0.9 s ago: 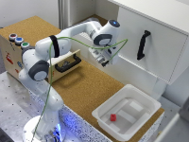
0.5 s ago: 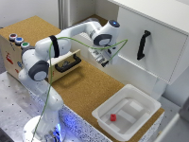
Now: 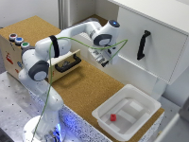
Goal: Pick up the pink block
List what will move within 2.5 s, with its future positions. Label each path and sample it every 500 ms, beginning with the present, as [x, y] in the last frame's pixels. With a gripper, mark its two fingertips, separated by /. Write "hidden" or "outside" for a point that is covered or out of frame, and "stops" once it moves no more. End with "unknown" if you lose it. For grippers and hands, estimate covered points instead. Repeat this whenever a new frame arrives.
gripper: [108, 63]/[101, 55] [109, 67]/[102, 59] [110, 82]/[105, 74] [109, 97]/[105, 89] [111, 109]/[108, 100] [116, 117]/[112, 108]

